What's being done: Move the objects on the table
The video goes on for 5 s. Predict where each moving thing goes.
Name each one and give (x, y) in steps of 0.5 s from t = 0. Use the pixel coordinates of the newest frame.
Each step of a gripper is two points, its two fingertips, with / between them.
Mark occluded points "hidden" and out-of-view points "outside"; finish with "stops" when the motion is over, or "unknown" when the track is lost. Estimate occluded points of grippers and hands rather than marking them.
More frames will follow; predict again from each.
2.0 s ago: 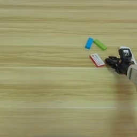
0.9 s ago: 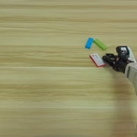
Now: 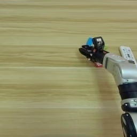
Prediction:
small black and silver square device: (86, 50) (74, 55) (73, 57) stops
robot gripper: (79, 50)/(88, 46) (68, 55)/(76, 51) (67, 58)/(75, 54) (67, 57)/(75, 53) (67, 57)/(75, 53) (65, 57)/(77, 53) (67, 52)/(85, 46) (70, 48)/(91, 41) (82, 47)/(104, 42) (85, 51)/(106, 46) (86, 55)/(107, 50)

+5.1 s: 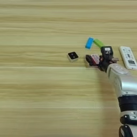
red and white box: (97, 60) (97, 60) (97, 60) (97, 60) (97, 60) (97, 60) (96, 60) (96, 60) (95, 61) (94, 61) (89, 58)
robot gripper: (87, 55)/(107, 50) (86, 56)/(106, 51) (85, 56)/(104, 51) (85, 56)/(104, 51) (86, 57)/(104, 51) (88, 58)/(103, 54) (89, 58)/(101, 55) (89, 59)/(100, 56) (90, 59)/(99, 56) (89, 59)/(99, 57) (84, 56)/(93, 54)

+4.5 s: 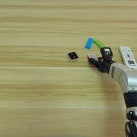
red and white box: (94, 61) (89, 58) (83, 55) (77, 52) (75, 54) (74, 55) (74, 54) (74, 54) stops
robot gripper: (89, 59)/(99, 57) (84, 56)/(93, 54) (78, 54)/(87, 51) (72, 51)/(81, 49) (70, 53)/(79, 50) (69, 54)/(78, 51) (69, 53)/(78, 50) (69, 53)/(78, 50) (67, 53)/(78, 49) (66, 54)/(79, 49) (65, 54)/(81, 48)

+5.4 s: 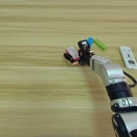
red and white box: (73, 54) (73, 54) (73, 54) (73, 54) (73, 54) (74, 53) (78, 53) (84, 55) (89, 57) (91, 58) (91, 58)
robot gripper: (64, 54)/(82, 48) (64, 54)/(82, 47) (64, 54)/(81, 48) (66, 54)/(78, 50) (68, 54)/(77, 51) (69, 53)/(78, 50) (74, 53)/(83, 50) (79, 54)/(88, 52) (85, 56)/(94, 53) (86, 57)/(96, 54) (85, 57)/(97, 54)

